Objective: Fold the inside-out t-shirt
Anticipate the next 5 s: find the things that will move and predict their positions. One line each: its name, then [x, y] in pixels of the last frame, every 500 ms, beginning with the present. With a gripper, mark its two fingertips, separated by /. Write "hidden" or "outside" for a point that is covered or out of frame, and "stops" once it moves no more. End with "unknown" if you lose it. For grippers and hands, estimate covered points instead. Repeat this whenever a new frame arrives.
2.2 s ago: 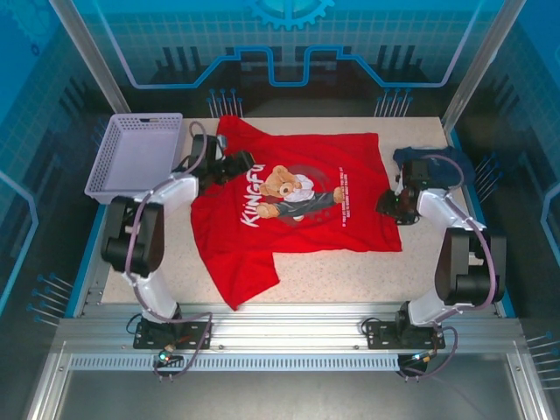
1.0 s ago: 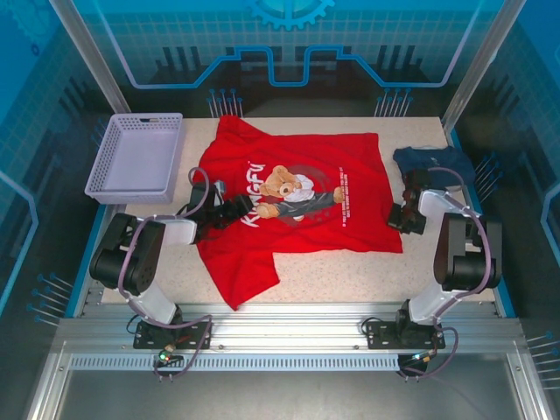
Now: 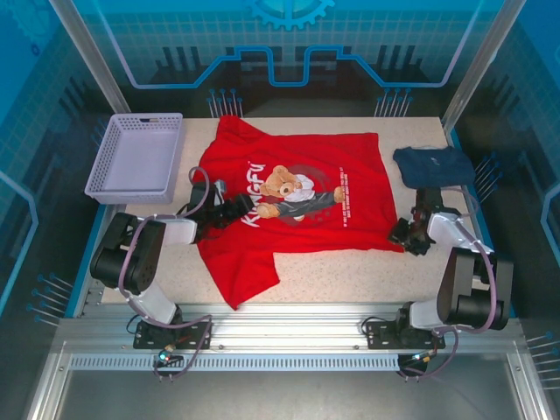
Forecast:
red t-shirt with bear print: [288, 199] [288, 199] [288, 199] [288, 199] [288, 199] [288, 199] [288, 199] [287, 197] [286, 191] [280, 165] [281, 183]
robot's left gripper: [237, 214]/[252, 204] [237, 214]/[252, 204] [237, 214]/[252, 204] [233, 217]/[248, 207] [220, 271]/[239, 265] [216, 302]/[238, 298] [226, 303]/[238, 302] [232, 302]/[234, 301] [223, 258]/[223, 258] [183, 164]/[183, 164] [87, 74]/[87, 74]
robot's right gripper: [392, 240]/[404, 247] [397, 246]/[406, 252] [396, 246]/[402, 250] [400, 245]/[400, 245] [400, 237]/[400, 237] [398, 234]/[398, 234] [398, 234]/[398, 234] [398, 234]/[398, 234] [388, 227]/[388, 227] [418, 152]/[418, 152] [491, 115]/[491, 115]

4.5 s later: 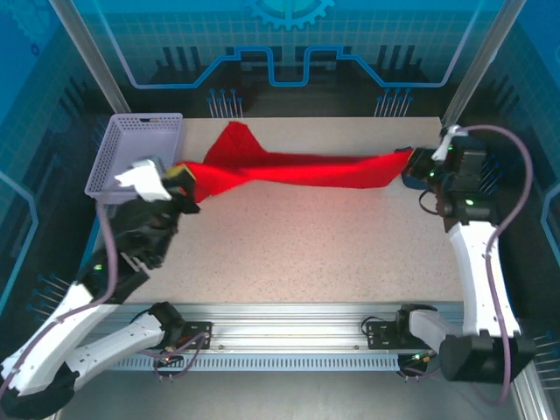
red t-shirt with bear print: [280, 165] [281, 183] [279, 183] [265, 127] [251, 157] [281, 195] [267, 198] [272, 199] [284, 201] [297, 203] [297, 203]
robot's left gripper: [184, 166]/[184, 166] [87, 76]/[87, 76] [168, 47]/[169, 47] [137, 43]/[138, 43] [57, 79]/[57, 79] [183, 47]/[183, 47] [222, 131]/[242, 128] [210, 148]/[229, 138] [215, 183]/[234, 173] [215, 197]/[235, 187] [217, 199]/[236, 189]
robot's right gripper: [416, 154]/[416, 154] [491, 115]/[491, 115] [429, 96]/[429, 96] [431, 80]/[431, 80] [481, 110]/[481, 110] [422, 88]/[422, 88] [356, 136]/[368, 138] [320, 170]/[329, 171] [365, 195]/[369, 197] [364, 191]/[373, 194] [357, 198]/[367, 201]

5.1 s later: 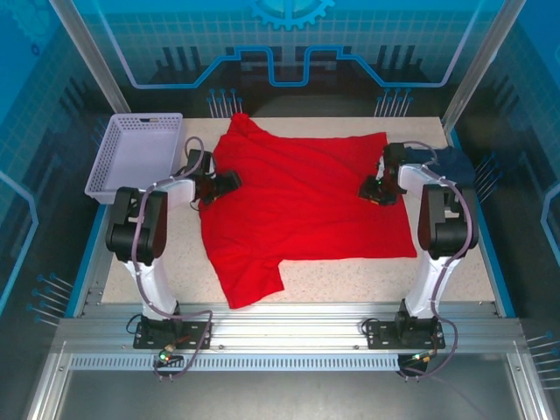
robot's left gripper: [218, 195]/[237, 185] [214, 195]/[233, 184] [214, 213]/[234, 203] [221, 169]/[239, 158] [222, 156]/[239, 144] [218, 154]/[234, 141] [216, 148]/[231, 133] [239, 174]/[255, 161] [236, 173]/[253, 161] [225, 202]/[245, 191] [219, 279]/[234, 274]
robot's right gripper: [362, 197]/[371, 200] [352, 198]/[363, 202] [339, 215]/[354, 219] [334, 205]/[348, 209] [336, 203]/[350, 207] [345, 197]/[360, 202] [391, 226]/[407, 235] [395, 244]/[408, 252] [398, 249]/[406, 254] [401, 248]/[402, 249] [401, 245]/[402, 246]

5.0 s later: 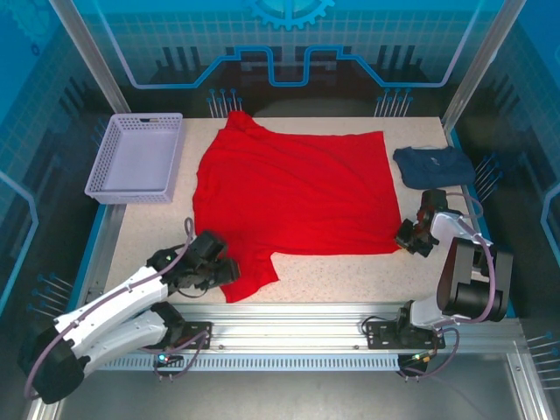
red t-shirt with bear print: [290, 199] [290, 199] [290, 199] [290, 199] [290, 199] [290, 196] [291, 183] [292, 178] [292, 175] stops
robot's left gripper: [219, 278]/[234, 273] [222, 300]/[233, 298] [228, 299]/[236, 298] [221, 301]/[231, 300] [224, 302]/[225, 302] [221, 278]/[221, 278] [218, 206]/[218, 206] [218, 177]/[218, 177] [214, 166]/[214, 166] [219, 158]/[219, 158] [217, 156]/[217, 156]
robot's right gripper: [401, 245]/[402, 246] [401, 244]/[402, 244] [401, 244]/[401, 244] [400, 244]/[401, 244] [400, 244]/[401, 244] [402, 240]/[402, 240] [402, 213]/[403, 214] [395, 197]/[397, 198] [393, 189]/[394, 190] [389, 185]/[391, 186] [388, 182]/[389, 183]

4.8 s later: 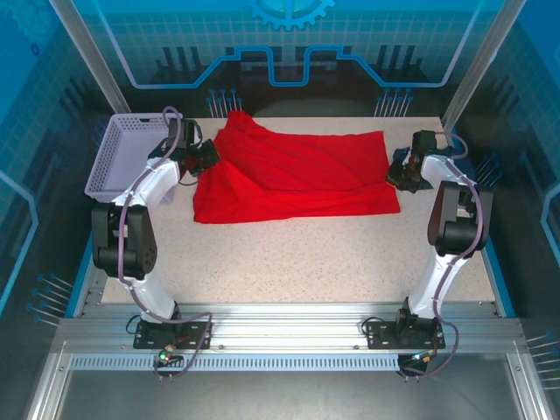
robot's left gripper: [215, 158]/[215, 158] [218, 153]/[218, 153] [218, 150]/[219, 149] [209, 161]/[221, 153] [223, 187]/[235, 178] [236, 192]/[249, 184] [244, 185]/[248, 183] [247, 180]/[247, 180] [238, 180]/[245, 177] [241, 189]/[247, 187] [244, 191]/[244, 191]
robot's right gripper: [388, 182]/[389, 183] [388, 181]/[390, 182] [384, 174]/[390, 177] [375, 175]/[385, 180] [356, 178]/[365, 183] [361, 170]/[370, 175] [361, 171]/[370, 176] [365, 174]/[374, 179] stops

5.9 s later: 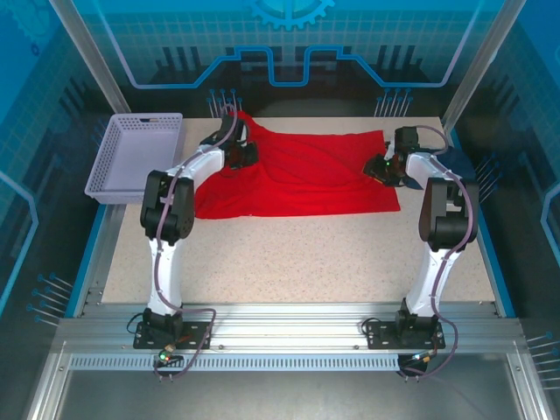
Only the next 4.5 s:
robot's left gripper: [254, 159]/[254, 159] [266, 160]/[277, 159] [226, 164]/[239, 160] [222, 160]/[231, 155] [228, 155]/[235, 150] [232, 153]/[233, 153] [229, 154]/[229, 154] [225, 151]/[232, 147] [237, 157]/[244, 151] [248, 156]/[256, 150]
robot's right gripper: [365, 173]/[374, 178] [365, 173]/[374, 178] [343, 172]/[354, 175] [270, 164]/[280, 165] [254, 171]/[262, 172] [256, 170]/[263, 171] [258, 170]/[264, 171] [261, 168]/[267, 170] [272, 165]/[278, 166] [277, 165]/[283, 166]

